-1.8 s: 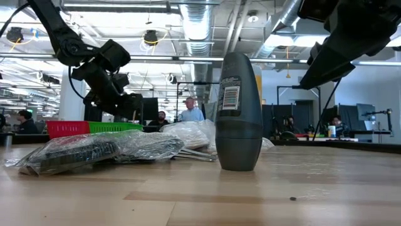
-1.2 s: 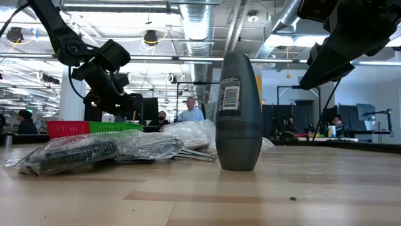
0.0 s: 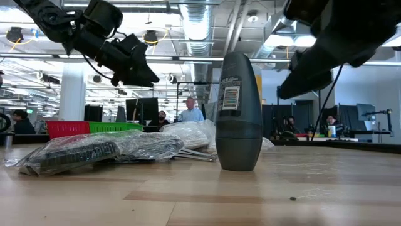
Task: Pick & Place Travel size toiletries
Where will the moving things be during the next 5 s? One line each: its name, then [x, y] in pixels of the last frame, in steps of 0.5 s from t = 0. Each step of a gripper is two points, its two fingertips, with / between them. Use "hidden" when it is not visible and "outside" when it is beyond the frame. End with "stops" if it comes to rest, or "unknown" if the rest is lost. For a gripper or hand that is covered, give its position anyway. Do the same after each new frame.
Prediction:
dark gray roll-on deodorant: [239, 112] [239, 112] [239, 112] [235, 112] [226, 110] [223, 109] [227, 109] [219, 70] [222, 18] [221, 6] [220, 3]
robot's left gripper: [153, 86]/[159, 82] [161, 80]/[165, 74] [163, 75]/[166, 69] [163, 74]/[166, 67] [163, 74]/[166, 67] [163, 74]/[166, 67] [163, 74]/[166, 67] [164, 73]/[167, 66] [166, 68]/[169, 60] [171, 50]/[171, 39] [174, 25]/[171, 11]
robot's right gripper: [293, 81]/[277, 99] [275, 68]/[262, 90] [264, 43]/[251, 72] [236, 64]/[226, 89] [215, 106]/[209, 121] [212, 104]/[208, 112] [214, 100]/[208, 109] [207, 54]/[202, 66] outside/[209, 12] outside outside

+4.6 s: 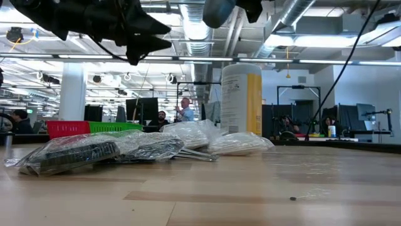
robot's left gripper: [172, 44]/[171, 33] [176, 26]/[174, 12] [190, 35]/[188, 22] [207, 32]/[206, 17] [206, 22]/[203, 6] [211, 17]/outside [213, 20]/[212, 1] [214, 17]/outside [239, 20]/outside [239, 13]/outside [239, 20]/[240, 4]

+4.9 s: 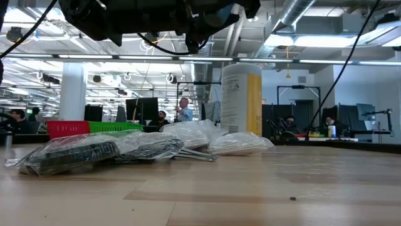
dark gray roll-on deodorant: [220, 4] [207, 19] [167, 46] [141, 64] [130, 79] [127, 89] [125, 103] [125, 116] [122, 122] hidden hidden
robot's left gripper: [239, 16]/outside [227, 30]/[228, 15] [174, 68]/[178, 60] [139, 84]/[148, 80] [127, 97]/[136, 97] [121, 104]/[131, 105] [118, 114]/[127, 116] [115, 116]/[126, 118] [115, 116]/[127, 118] [114, 115]/[127, 117] [115, 113]/[129, 115]

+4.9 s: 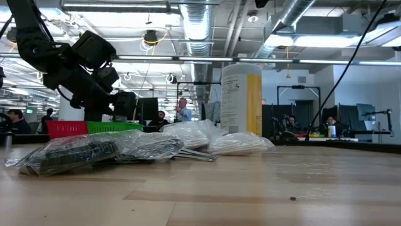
clear bag of white cutlery: [190, 132] [190, 132] [190, 132] [190, 132] [190, 133] [192, 133] [193, 132] [194, 126] [195, 89] [198, 38] [213, 25]
robot's left gripper: [114, 114]/[129, 115] [123, 114]/[137, 115] [144, 110]/[154, 105] [150, 105]/[158, 98] [168, 119]/[175, 113] [171, 132]/[177, 127] [180, 136]/[184, 134] [185, 125]/[185, 125] [189, 80]/[189, 80] [184, 34]/[184, 34] [193, 12]/[193, 12]
robot's right gripper: outside outside outside outside outside/[235, 1] outside outside/[237, 1] outside/[239, 3] outside/[243, 11] outside/[236, 9] outside/[233, 15]

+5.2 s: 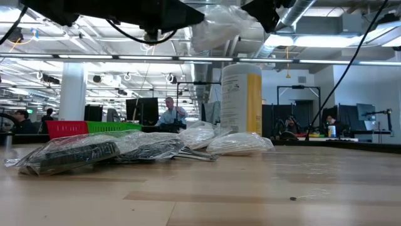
clear bag of white cutlery: [221, 26] [226, 28] [228, 29] [228, 30] [274, 26] [331, 21] [388, 16] hidden hidden hidden hidden
robot's right gripper: outside/[233, 14] [238, 0]/[235, 20] [237, 13]/[237, 14] [238, 16]/[238, 16] [249, 13]/[249, 13] outside outside outside outside stops

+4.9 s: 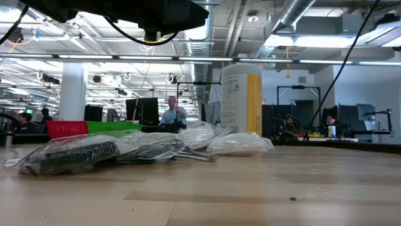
robot's left gripper: [205, 21]/[209, 16] [205, 21]/[209, 16] [205, 21]/[209, 16] [205, 23]/[209, 18] [205, 23]/[209, 18] [205, 23]/[209, 18] [205, 24]/[209, 19] [205, 24]/[209, 19] [202, 30]/[206, 26] [199, 39]/[202, 35] [199, 39]/[202, 35]
robot's right gripper: outside outside outside outside [352, 42]/[344, 57] [299, 82]/[300, 93] [278, 101]/[281, 113] [271, 122]/[277, 132] [252, 141]/[257, 150] [254, 150]/[254, 150] [253, 145]/[253, 145]

